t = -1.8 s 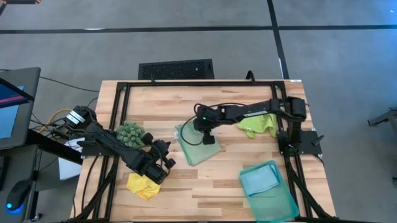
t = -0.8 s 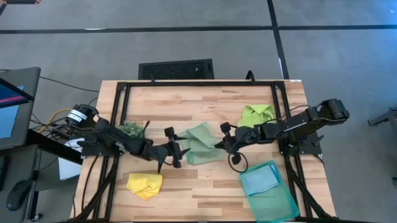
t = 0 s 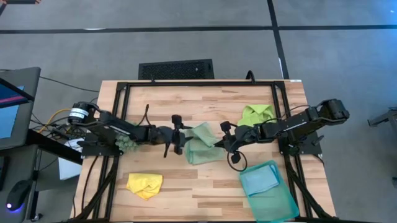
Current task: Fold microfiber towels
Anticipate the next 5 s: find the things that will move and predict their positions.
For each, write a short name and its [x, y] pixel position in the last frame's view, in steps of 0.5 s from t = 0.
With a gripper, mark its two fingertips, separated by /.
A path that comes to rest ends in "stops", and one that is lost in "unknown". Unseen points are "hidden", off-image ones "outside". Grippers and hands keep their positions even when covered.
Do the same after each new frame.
robot's left gripper: [193, 128]/[193, 136] [192, 135]/[192, 139] [194, 151]/[194, 151] [195, 141]/[193, 148] [194, 138]/[194, 142] [199, 151]/[199, 151] [208, 153]/[207, 161] [218, 147]/[219, 157] [213, 143]/[216, 152] [212, 143]/[215, 151] [210, 142]/[213, 149]
robot's right gripper: [214, 146]/[214, 145] [215, 146]/[215, 145] [217, 147]/[217, 146] [218, 149]/[217, 149] [218, 149]/[218, 148] [222, 145]/[222, 145] [225, 145]/[225, 145] [225, 145]/[225, 145] [226, 145]/[226, 145] [226, 140]/[226, 140] [228, 143]/[228, 143]

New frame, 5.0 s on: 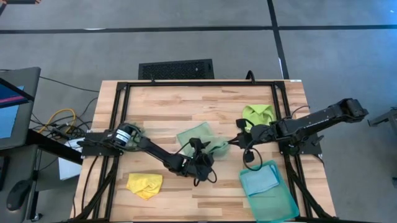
pale green microfiber towel: [202, 142] [202, 142] [200, 144] [200, 146] [199, 147] [199, 150] [198, 153] [198, 155] stops
robot's left gripper: [210, 142]/[213, 149] [205, 144]/[205, 145] [189, 159]/[189, 159] [188, 169]/[188, 169] [178, 153]/[178, 153] [188, 169]/[188, 169] [190, 176]/[190, 176] [192, 182]/[192, 182] [195, 186]/[195, 186] stops
robot's right gripper: [228, 143]/[228, 143] [227, 143]/[227, 143] [216, 148]/[215, 148] [216, 151]/[216, 151] [207, 142]/[206, 141] [216, 156]/[216, 156] [218, 166]/[216, 160] [218, 174]/[213, 164] [209, 178]/[205, 168] [208, 166]/[207, 161] [217, 172]/[216, 169]

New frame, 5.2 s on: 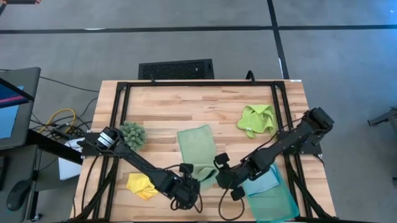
pale green microfiber towel: [198, 157] [198, 157] [198, 157] [199, 157] [208, 167] [205, 155] [203, 125] [200, 152] [201, 108] [197, 138] [196, 144]
robot's left gripper: [192, 185]/[192, 185] [192, 185]/[192, 185] [192, 185]/[192, 185] [193, 188]/[193, 188] [195, 192]/[195, 192] [189, 146]/[189, 146] [184, 131]/[184, 131] [180, 120]/[180, 120] [181, 96]/[181, 96] [186, 158]/[186, 158] [189, 193]/[189, 193]
robot's right gripper: [218, 181]/[216, 176] [221, 171]/[217, 161] [216, 175]/[212, 169] [220, 180]/[219, 179] [226, 184]/[226, 183] [220, 140]/[220, 139] [220, 129]/[220, 128] [219, 126]/[218, 125] [217, 108]/[217, 107] [217, 158]/[217, 158] [221, 187]/[220, 186]

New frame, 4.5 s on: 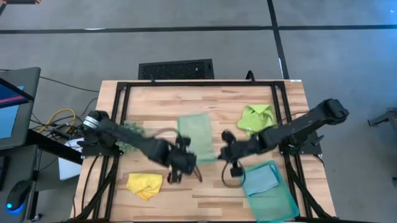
pale green microfiber towel: [197, 138] [196, 144] [195, 150] [194, 153] [194, 154] [192, 150] stops
robot's left gripper: [186, 158]/[186, 158] [189, 193]/[189, 193] [179, 159]/[179, 159] [178, 151]/[178, 151] [177, 150]/[177, 150] [177, 143]/[177, 143] [176, 139]/[176, 143] [180, 135]/[181, 140] [177, 150]/[177, 151] stops
robot's right gripper: [217, 158]/[217, 158] [221, 187]/[220, 186] [206, 143]/[206, 142] [206, 137]/[206, 136] [206, 139]/[206, 138] [204, 132]/[204, 131] [202, 132]/[202, 128] [206, 140]/[205, 135] [206, 151]/[206, 151] [205, 156]/[205, 156] [204, 152]/[204, 151]

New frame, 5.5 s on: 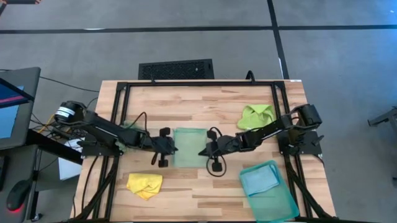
pale green microfiber towel: [190, 148] [190, 148] [190, 148] [188, 151] [189, 159] [191, 165] [194, 167] [196, 169] [197, 172] [200, 177] [201, 177]
robot's left gripper: [177, 149]/[177, 149] [184, 164]/[183, 168] [179, 162]/[179, 169] [178, 168]/[177, 170] [181, 179]/[180, 182] [185, 164]/[184, 167] [189, 171]/[189, 172] [180, 159]/[180, 160] [186, 164]/[186, 164] [188, 168]/[188, 168] [189, 174]/[189, 174]
robot's right gripper: [199, 155]/[199, 154] [199, 169]/[197, 160] [194, 171]/[193, 163] [196, 167]/[196, 166] [201, 176]/[201, 176] [202, 181]/[202, 181] [202, 184]/[202, 184] [205, 176]/[204, 176] [208, 184]/[208, 183] [212, 199]/[207, 191] [207, 200]/[203, 190]

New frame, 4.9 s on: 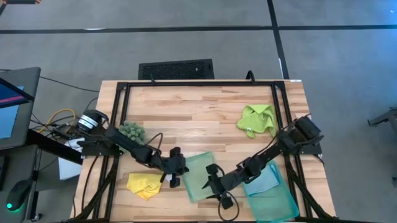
pale green microfiber towel: [200, 177] [202, 178] [200, 176] [197, 174] [197, 170] [196, 168] stops
robot's left gripper: [189, 170]/[189, 170] [189, 174]/[189, 174] [189, 170]/[189, 170] [188, 171]/[188, 171] [184, 165]/[184, 165] [177, 158]/[177, 158] [179, 160]/[179, 160] [183, 161]/[183, 161] [180, 156]/[180, 156] [184, 160]/[184, 160] [181, 160]/[181, 160]
robot's right gripper: [206, 197]/[202, 188] [205, 202]/[202, 195] [204, 200]/[203, 199] [199, 185]/[199, 185] [194, 170]/[193, 169] [195, 165]/[195, 165] [190, 163]/[190, 162] [191, 162]/[190, 161] [189, 159]/[188, 154] [198, 160]/[196, 158] [200, 160]/[200, 159]

